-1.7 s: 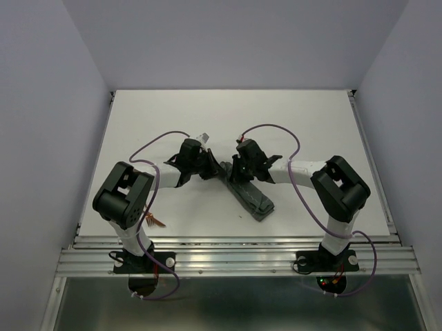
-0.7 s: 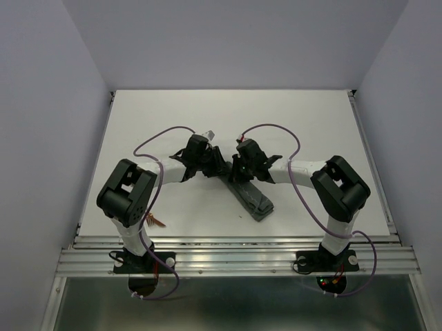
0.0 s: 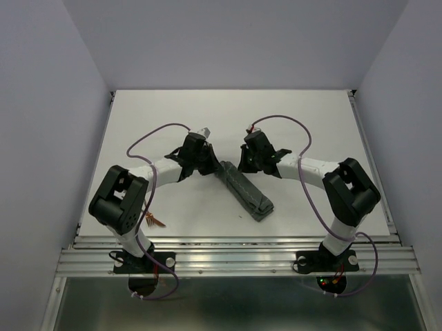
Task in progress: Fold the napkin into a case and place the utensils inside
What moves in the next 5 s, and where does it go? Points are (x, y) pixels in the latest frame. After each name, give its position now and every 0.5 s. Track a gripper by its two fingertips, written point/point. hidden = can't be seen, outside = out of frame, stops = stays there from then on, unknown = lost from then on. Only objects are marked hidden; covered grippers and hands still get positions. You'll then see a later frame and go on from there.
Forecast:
robot's left gripper: (223, 169)/(223, 169) (223, 174)/(223, 174) (227, 170)/(227, 170) (224, 159)/(224, 159) (235, 184)/(235, 184) (238, 188)/(238, 188) (239, 187)/(239, 187) (235, 190)/(235, 190) stops
robot's right gripper: (239, 167)/(240, 167) (240, 168)/(240, 168) (239, 170)/(240, 170) (257, 172)/(259, 172) (249, 197)/(255, 194) (248, 203)/(254, 200) (247, 207)/(254, 202) (250, 204)/(250, 204) (250, 202)/(250, 202) (246, 203)/(246, 203) (245, 209)/(245, 209)

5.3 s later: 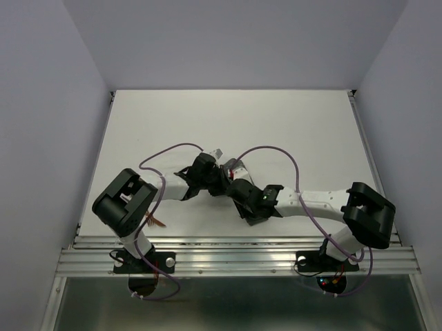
robot's left gripper: (235, 191)/(235, 191) (225, 186)/(227, 186) (207, 188)/(209, 187) (215, 183)/(216, 183) (223, 176)/(223, 176) (225, 176)/(225, 176) (226, 177)/(226, 177) (227, 176)/(227, 176) (227, 176)/(227, 176) (224, 168)/(224, 168) (224, 165)/(224, 165)
robot's right gripper: (241, 209)/(248, 205) (237, 197)/(249, 192) (238, 188)/(244, 186) (240, 189)/(246, 186) (238, 181)/(244, 179) (234, 180)/(240, 178) (236, 179)/(236, 179) (233, 177)/(233, 177) (232, 179)/(232, 179) (228, 177)/(234, 175) (241, 163)/(241, 163)

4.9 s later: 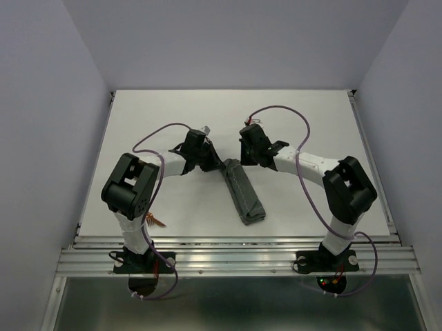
robot's left gripper: (224, 166)/(224, 166) (223, 165)/(223, 165) (221, 165)/(221, 165) (220, 163)/(220, 163) (220, 168)/(220, 168) (221, 168)/(221, 168) (221, 168)/(221, 168) (222, 163)/(222, 163) (216, 164)/(216, 164) (215, 174)/(215, 174) (216, 174)/(216, 174)
robot's right gripper: (241, 160)/(242, 160) (236, 166)/(236, 166) (234, 165)/(234, 165) (230, 164)/(230, 164) (227, 168)/(227, 168) (225, 169)/(225, 169) (222, 169)/(222, 169) (221, 173)/(221, 173) (220, 170)/(220, 170) (218, 177)/(218, 177) (217, 176)/(217, 176)

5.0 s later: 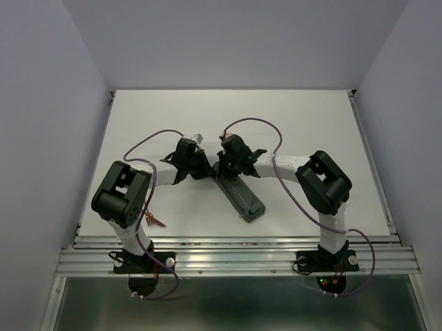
dark grey folded napkin: (239, 192) (238, 192) (237, 192) (237, 192) (229, 193) (219, 195) (208, 197) (193, 204) (195, 202) (201, 197) (204, 194)
robot's left gripper: (216, 174)/(216, 174) (213, 159)/(213, 159) (200, 159)/(200, 159) (198, 162)/(198, 162) (198, 164)/(198, 164) (194, 160)/(194, 160) (180, 154)/(180, 154) (177, 156)/(177, 156) (178, 155)/(178, 155) (181, 162)/(181, 162) (183, 167)/(183, 167)
robot's right gripper: (217, 176)/(217, 176) (225, 175)/(229, 174) (229, 198)/(240, 191) (229, 199)/(238, 192) (229, 201)/(236, 195) (230, 197)/(230, 197) (210, 199)/(210, 199) (193, 204)/(193, 204) (198, 199)/(198, 199) (206, 194)/(208, 193) (218, 181)/(225, 178)

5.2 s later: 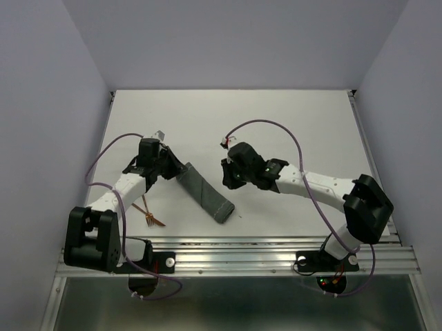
dark grey folded napkin: (205, 193) (205, 193) (210, 179) (215, 171) stops
copper fork: (145, 205) (145, 205) (145, 205) (145, 205) (145, 205) (145, 205) (146, 204) (153, 197) (166, 186) (178, 184) (190, 184)
copper knife: (144, 212) (144, 212) (144, 212) (144, 212) (144, 212) (144, 212) (145, 212) (149, 205) (154, 198) (154, 199) (152, 201)
robot's left gripper: (186, 168)/(186, 168) (189, 173)/(189, 173) (194, 161)/(194, 161) (191, 131)/(192, 130) (165, 144)/(170, 142) (135, 190)/(145, 181) (141, 197)/(148, 190) (147, 192)/(148, 191) (157, 180)/(158, 180) (186, 177)/(187, 176) (175, 178)/(181, 173)
robot's right gripper: (222, 183)/(223, 183) (226, 205)/(226, 205) (232, 188)/(233, 188) (232, 176)/(238, 174) (217, 172)/(235, 168) (212, 176)/(229, 170) (212, 176)/(230, 170) (213, 175)/(231, 170) (214, 176)/(233, 170) (215, 177)/(233, 171) (207, 176)/(223, 170)

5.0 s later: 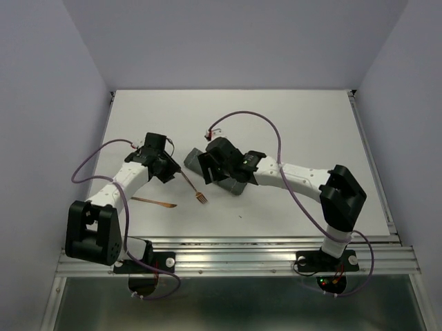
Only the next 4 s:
copper fork: (191, 184) (191, 184) (197, 182) (204, 178) (225, 178) (237, 183) (234, 181) (228, 175) (225, 170)
robot's left gripper: (173, 176)/(179, 171) (144, 174)/(149, 168) (140, 173)/(146, 167) (145, 157)/(149, 153) (184, 154)/(189, 151) (192, 161)/(196, 159) (193, 160)/(196, 158) stops
robot's right gripper: (205, 175)/(221, 169) (189, 182)/(201, 176) (190, 184)/(192, 183) (202, 172)/(202, 172) (232, 171)/(232, 171) (238, 181)/(238, 181) (233, 180)/(233, 180) (228, 172)/(228, 172) (225, 168)/(225, 168)

